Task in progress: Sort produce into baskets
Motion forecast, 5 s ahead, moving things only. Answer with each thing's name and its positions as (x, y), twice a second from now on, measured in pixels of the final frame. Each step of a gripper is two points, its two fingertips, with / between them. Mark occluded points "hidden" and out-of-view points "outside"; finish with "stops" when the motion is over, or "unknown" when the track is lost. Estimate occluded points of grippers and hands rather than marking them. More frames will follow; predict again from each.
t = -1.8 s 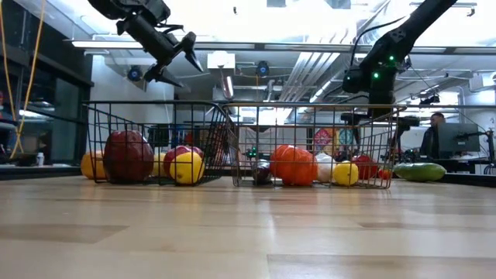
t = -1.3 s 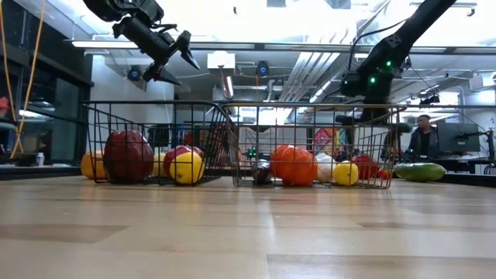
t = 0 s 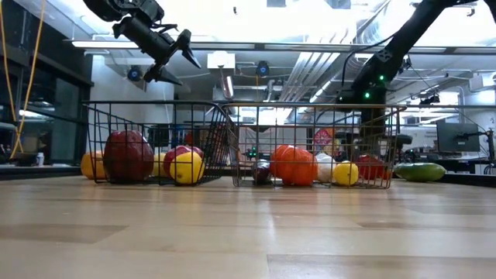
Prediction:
red apple: (367, 167) (349, 133) (331, 98) (327, 111) (328, 135) (328, 159) (329, 165) (330, 165) (330, 165) (291, 139) (242, 106)
orange pumpkin: (294, 165) (294, 165) (294, 165) (289, 165) (283, 164) (278, 164) stops
large yellow lemon: (346, 174) (346, 174) (346, 174) (352, 174) (360, 174) (368, 174) stops
purple eggplant: (262, 172) (262, 172) (262, 172) (258, 172) (253, 173) (248, 173) stops
robot's right gripper: (355, 167)/(385, 171) (358, 171)/(383, 173) (324, 109)/(342, 120) (303, 65)/(317, 90) (302, 74)/(316, 95) (298, 57)/(313, 79) (301, 57)/(322, 74) (309, 121)/(335, 131) (314, 161)/(344, 158) (314, 143)/(329, 142) (232, 60)/(243, 71)

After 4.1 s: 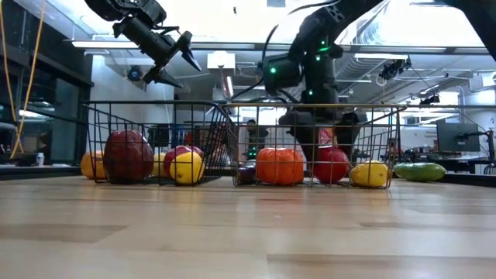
red apple: (330, 165) (281, 132) (232, 99) (202, 83) (174, 131) (154, 161) (149, 161) (144, 161) stops
green cucumber: (419, 172) (419, 172) (419, 172) (419, 172) (419, 172) (419, 172) (419, 172) (417, 171) (408, 165) (399, 160) (373, 136)
robot's right gripper: (315, 167)/(344, 162) (303, 119)/(316, 121) (217, 59)/(226, 74) (199, 75)/(208, 93) (200, 70)/(213, 92) (281, 93)/(293, 98) (366, 141)/(391, 135) (387, 159)/(417, 151) (391, 172)/(421, 159) (394, 181)/(418, 171) (368, 147)/(380, 146)

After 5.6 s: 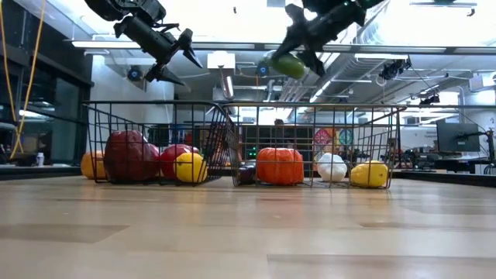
green cucumber: (284, 64) (335, 155) (328, 170) (328, 170) (328, 170) (328, 170) (328, 170) (329, 171) (333, 171) stops
dark red fruit: hidden hidden hidden hidden hidden hidden hidden hidden (167, 82) (170, 78) (175, 70)
robot's left gripper: (184, 84)/(201, 68) (184, 84)/(201, 68) (162, 93)/(183, 88) (124, 136)/(145, 142) (114, 145)/(137, 151) (107, 159)/(128, 169) (107, 163)/(122, 171) (105, 150)/(118, 156) (139, 108)/(155, 110) (176, 78)/(187, 71) (188, 67)/(202, 62)
robot's right gripper: (275, 61)/(281, 70) (309, 86)/(316, 100) (302, 91)/(313, 104) (299, 92)/(308, 103) (297, 92)/(306, 102) (295, 91)/(304, 101) (294, 90)/(302, 100) (290, 88)/(298, 98) (286, 86)/(294, 96) (288, 87)/(296, 97) (295, 91)/(302, 100)

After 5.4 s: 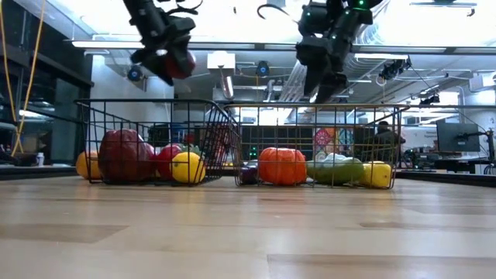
dark red fruit: (179, 64) (196, 119) (202, 153) (201, 161) stops
small red pepper: hidden hidden hidden hidden hidden hidden hidden (336, 102) (320, 72) (322, 74) hidden
robot's left gripper: (173, 85)/(189, 77) (176, 88)/(191, 76) (170, 89)/(188, 75) (169, 90)/(191, 74) (168, 91)/(191, 74) (168, 91)/(191, 75) (168, 91)/(191, 74) (167, 91)/(190, 75) (167, 91)/(190, 75) (171, 88)/(193, 71) (153, 80)/(176, 65)
robot's right gripper: (308, 95)/(317, 106) (288, 86)/(305, 100) (333, 103)/(355, 106) (369, 149)/(392, 150) (371, 172)/(389, 172) (369, 172)/(386, 173) (370, 176)/(383, 176) (360, 139)/(366, 140) (316, 73)/(320, 79) (314, 72)/(320, 79) (322, 80)/(341, 97)

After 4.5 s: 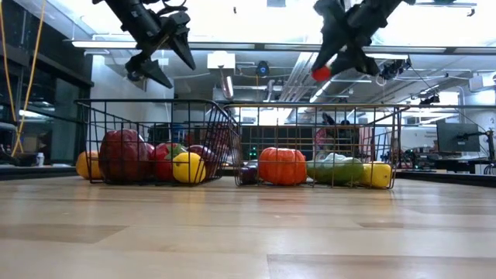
red apple: (139, 160) (139, 160) (145, 160) (150, 160) (159, 160) (164, 160) stops
green cucumber: (335, 171) (334, 172) (338, 172) (341, 172) (353, 172) (359, 172) (359, 172) (361, 172) stops
dark red fruit: (201, 161) (201, 161) (205, 161) (208, 161) (216, 161) (219, 161) stops
orange: (94, 165) (94, 165) (94, 165) (94, 165) (94, 165) (94, 165) (94, 165) (93, 165) (93, 165) (89, 165) (90, 156)
black wire basket: (156, 141) (156, 141) (161, 141) (166, 141) (175, 141) (180, 141) (180, 141) (182, 141) stops
copper wire basket: (315, 145) (315, 145) (320, 145) (324, 145) (336, 145) (343, 145) (343, 145) (344, 145) stops
orange pumpkin: (282, 166) (282, 166) (286, 166) (291, 166) (302, 166) (308, 167) stops
large yellow lemon: (374, 174) (371, 174) (375, 174) (379, 174) (391, 174) (397, 174) (397, 174) (399, 174) stops
white garlic: (336, 168) (336, 168) (338, 168) (341, 168) (350, 168) (354, 168) stops
purple eggplant: (250, 174) (250, 174) (254, 174) (257, 174) (267, 173) (273, 173) stops
robot's left gripper: (171, 88)/(193, 71) (153, 80)/(176, 65) (70, 102)/(99, 109) (83, 118)/(115, 127) (93, 123)/(127, 127) (90, 122)/(123, 129) (88, 130)/(124, 135) (82, 155)/(123, 157) (75, 159)/(117, 162) (75, 155)/(117, 157) (64, 175)/(109, 175)
robot's right gripper: (314, 72)/(320, 79) (322, 80)/(341, 97) (313, 79)/(334, 93) stops

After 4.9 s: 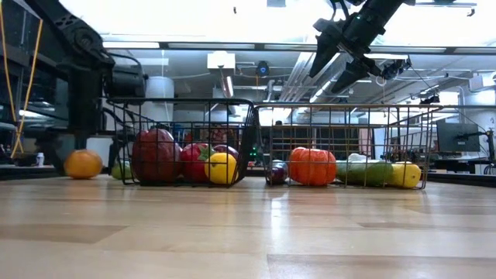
orange: (83, 164) (116, 121) (149, 77) (188, 59) (233, 59) (277, 59) (289, 114) (299, 157) stops
robot's left gripper: (63, 175)/(108, 175) (78, 174)/(105, 173) (123, 94)/(145, 84) (217, 71)/(229, 50) (282, 67)/(294, 43) (282, 70)/(294, 48) (270, 64)/(285, 36) (179, 78)/(201, 73) (138, 131)/(165, 133) (132, 155)/(162, 154) (126, 160)/(157, 160)
robot's right gripper: (312, 78)/(332, 92) (311, 77)/(332, 92) (311, 78)/(332, 92) (310, 55)/(327, 77) (312, 36)/(327, 60) (311, 35)/(326, 59) (309, 32)/(324, 56) (309, 34)/(325, 57) (309, 34)/(325, 58) (307, 42)/(324, 64) (303, 56)/(321, 76)

